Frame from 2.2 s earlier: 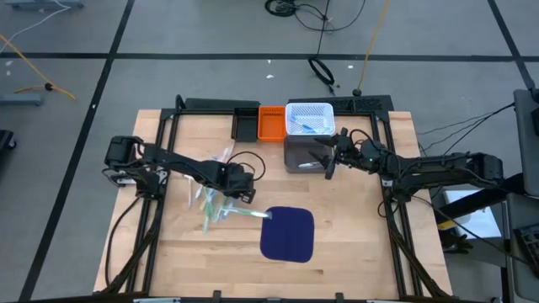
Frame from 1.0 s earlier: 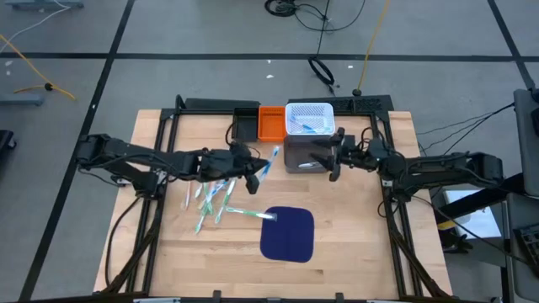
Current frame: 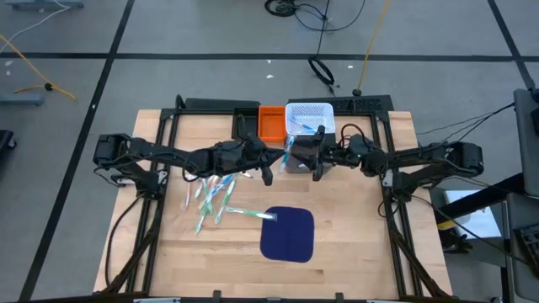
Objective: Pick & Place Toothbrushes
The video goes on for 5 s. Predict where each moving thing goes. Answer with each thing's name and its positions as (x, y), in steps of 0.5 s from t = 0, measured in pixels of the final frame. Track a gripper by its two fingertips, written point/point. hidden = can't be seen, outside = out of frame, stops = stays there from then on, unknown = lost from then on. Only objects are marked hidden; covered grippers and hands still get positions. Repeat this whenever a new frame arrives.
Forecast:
blue toothbrush: (286, 154) (287, 156) (289, 151) (296, 130) (304, 111) (304, 109) (304, 114) (304, 121) stops
robot's left gripper: (285, 152)/(285, 152) (286, 153)/(286, 153) (285, 152)/(286, 153) (278, 151)/(281, 157) (277, 156)/(281, 163) (276, 162)/(279, 168) (276, 162)/(279, 168) (276, 162)/(279, 168) (257, 167)/(260, 173) (232, 168)/(236, 173) (230, 172)/(234, 177)
robot's right gripper: (291, 152)/(292, 142) (287, 149)/(288, 142) (288, 142)/(288, 142) (300, 116)/(301, 116) (310, 97)/(310, 97) (308, 99)/(308, 99) (305, 101)/(310, 98) (303, 102)/(312, 97) (291, 120)/(296, 112) (283, 137)/(287, 127) (282, 140)/(285, 130)

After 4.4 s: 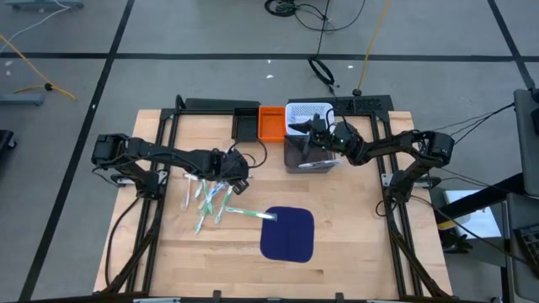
blue toothbrush: (216, 190) (216, 190) (216, 190) (213, 189) (222, 172) (249, 162) (268, 157) (275, 154) (279, 155) stops
robot's left gripper: (234, 168)/(238, 173) (230, 171)/(234, 176) (228, 178)/(232, 182) (231, 178)/(231, 178) (242, 166)/(243, 166) (265, 157)/(265, 158) (272, 157)/(272, 157) (278, 155)/(278, 155) (282, 155)/(282, 156) (281, 155)/(283, 157) (273, 149)/(277, 156)
robot's right gripper: (284, 135)/(288, 126) (283, 140)/(285, 130) (282, 140)/(285, 130) (282, 140)/(285, 131) (281, 146)/(283, 135) (284, 152)/(282, 141) (284, 154)/(282, 143) (284, 155)/(281, 143) (283, 152)/(282, 146) (283, 149)/(282, 149) (284, 146)/(284, 145)

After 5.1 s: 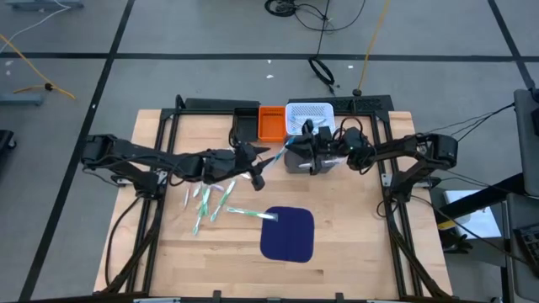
blue toothbrush: (281, 152) (294, 122) (304, 106) (311, 116) (313, 122) stops
orange toothbrush: (208, 178) (208, 178) (208, 178) (208, 178) (208, 178) (208, 178) (208, 178) (208, 178) (209, 177) (217, 174) (235, 166)
robot's left gripper: (270, 149)/(274, 158) (264, 157)/(269, 167) (264, 157)/(269, 167) (264, 157)/(269, 167) (264, 157)/(268, 167) (245, 164)/(251, 173) (218, 170)/(226, 175) (208, 178)/(216, 182) (213, 178)/(216, 180) (219, 176)/(219, 176) (239, 160)/(239, 160)
robot's right gripper: (286, 143)/(286, 142) (299, 108)/(299, 107) (312, 93)/(313, 93) (309, 96)/(313, 93) (306, 100)/(313, 94) (291, 128)/(295, 119) (284, 148)/(287, 138) stops

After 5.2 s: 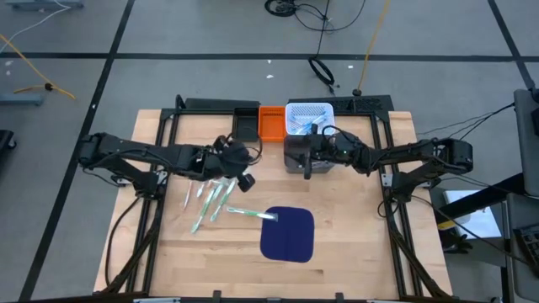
orange toothbrush: (242, 163) (263, 160) (273, 180) (276, 194) (277, 194) (277, 194) (277, 193) (273, 191) (266, 178) (266, 156) (280, 154)
robot's left gripper: (253, 158)/(253, 158) (266, 157)/(266, 157) (279, 156)/(279, 156) (276, 170)/(276, 171) (270, 186)/(274, 193) (264, 190)/(269, 199) (264, 193)/(267, 199) (261, 197)/(261, 198) (255, 182)/(255, 183) (252, 165)/(252, 165) (271, 163)/(271, 163)
robot's right gripper: (283, 152)/(285, 143) (284, 157)/(284, 147) (284, 156)/(284, 146) (283, 161)/(283, 152) (283, 164)/(283, 156) (283, 165)/(283, 157) (283, 166)/(284, 157) (283, 166)/(284, 157) (283, 165)/(283, 156) (283, 160)/(283, 152) (284, 156)/(284, 148)

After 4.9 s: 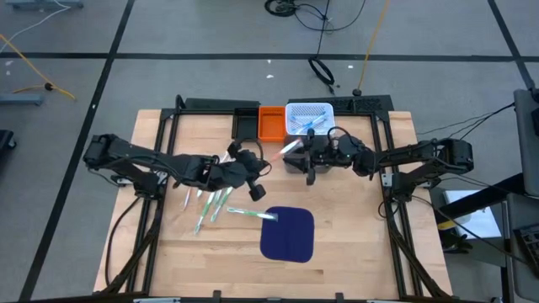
orange toothbrush: (280, 153) (280, 155) (280, 156) (278, 156) (282, 155) (286, 150) (285, 135) (277, 120) (269, 111) (269, 112) (268, 115)
robot's left gripper: (268, 163)/(268, 163) (277, 163)/(277, 163) (276, 159)/(276, 159) (276, 156)/(276, 156) (280, 160)/(280, 160) (281, 159)/(281, 160) (270, 159)/(274, 167) (271, 164)/(274, 172) stops
robot's right gripper: (283, 158)/(283, 149) (284, 153)/(284, 146) (285, 153)/(285, 146) (284, 159)/(284, 153) (285, 153)/(285, 146) (285, 149)/(285, 148) (288, 126)/(288, 125) (275, 104)/(276, 103) (267, 104)/(268, 104) stops

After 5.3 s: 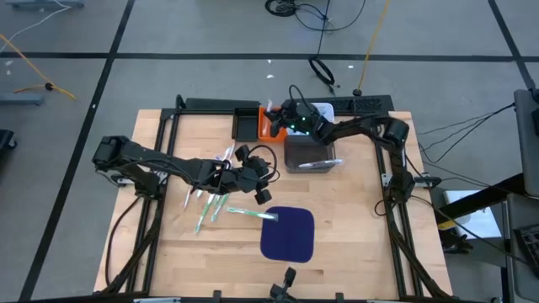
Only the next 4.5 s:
robot's left gripper: (271, 164)/(275, 172) (271, 163)/(275, 171) (271, 163)/(275, 171) (271, 163)/(275, 171) (270, 162)/(274, 171) (251, 158)/(256, 165) (225, 152)/(231, 157) (213, 164)/(219, 168) (214, 168)/(220, 172) (219, 169)/(219, 169)
robot's right gripper: (264, 112)/(265, 111) (265, 112)/(265, 112) (263, 114)/(266, 111) (265, 111)/(271, 106) (266, 112)/(272, 104) (267, 122)/(273, 114) (260, 151)/(262, 141) (261, 163)/(262, 153) stops

